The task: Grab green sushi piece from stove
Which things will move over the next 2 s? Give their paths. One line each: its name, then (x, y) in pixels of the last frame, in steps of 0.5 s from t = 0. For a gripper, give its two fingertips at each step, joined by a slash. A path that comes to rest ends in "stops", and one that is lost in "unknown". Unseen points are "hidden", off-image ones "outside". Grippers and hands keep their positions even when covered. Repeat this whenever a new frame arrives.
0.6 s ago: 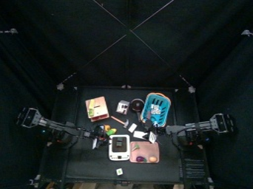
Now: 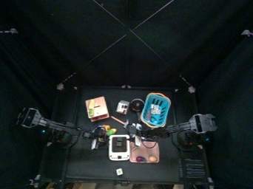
robot's right gripper: (128, 142)/(128, 134) (122, 142)/(122, 135) (121, 144)/(121, 136) (120, 144)/(121, 136) (120, 142)/(120, 136)

